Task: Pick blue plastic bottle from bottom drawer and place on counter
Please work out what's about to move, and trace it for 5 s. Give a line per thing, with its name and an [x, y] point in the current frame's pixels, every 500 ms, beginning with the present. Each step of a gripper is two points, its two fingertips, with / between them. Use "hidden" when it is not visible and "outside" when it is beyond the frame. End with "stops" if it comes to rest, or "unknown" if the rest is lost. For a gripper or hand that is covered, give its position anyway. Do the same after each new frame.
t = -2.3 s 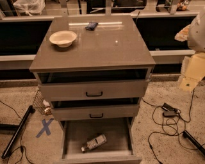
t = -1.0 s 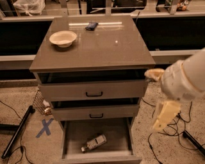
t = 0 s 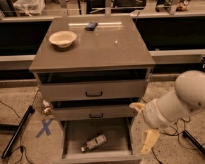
robot gripper: [129, 106]/[143, 153] [129, 111]/[140, 159] [126, 113]/[136, 159] [116, 116]/[126, 158] [109, 121]/[116, 161] [105, 119]/[112, 157] [100, 121]/[106, 155] [96, 124]/[100, 155] [95, 124]/[99, 154] [94, 124]/[98, 153] [93, 124]/[96, 152]

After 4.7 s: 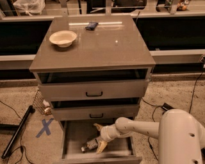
clear plastic bottle with white cap: [94, 143] [94, 143] [94, 143] [94, 143] [94, 143] [94, 143] [94, 143] [94, 143] [94, 143] [97, 140] [107, 136]
robot gripper: [94, 124]/[97, 153] [92, 123]/[96, 151] [91, 124]/[95, 150] [90, 125]/[95, 151] [89, 126]/[95, 151] [91, 130]/[96, 150] [92, 135]/[96, 148] [93, 136]/[96, 148] [93, 136]/[95, 148] [96, 134]/[97, 146] [107, 129]/[106, 143]

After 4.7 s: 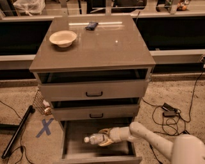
clear plastic bottle with white cap: [100, 139] [110, 134] [116, 133] [117, 131] [114, 124] [112, 115] [111, 106] [107, 95] [106, 78] [106, 64] [110, 54]
robot gripper: [99, 132]/[99, 145] [110, 128]/[109, 141] [117, 127]/[115, 141] [120, 125]/[117, 140] [117, 117]/[113, 133] [116, 108]/[111, 124] [115, 99]/[110, 115] [111, 87]/[105, 103] [109, 70]/[104, 86] [109, 58]/[105, 72] [111, 51]/[108, 61]

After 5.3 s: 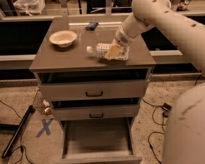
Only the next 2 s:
clear plastic bottle with white cap: [109, 52] [105, 51] stops
robot gripper: [110, 48]/[106, 59] [106, 47]/[103, 58] [105, 46]/[101, 57] [105, 45]/[101, 58] [107, 42]/[101, 60]

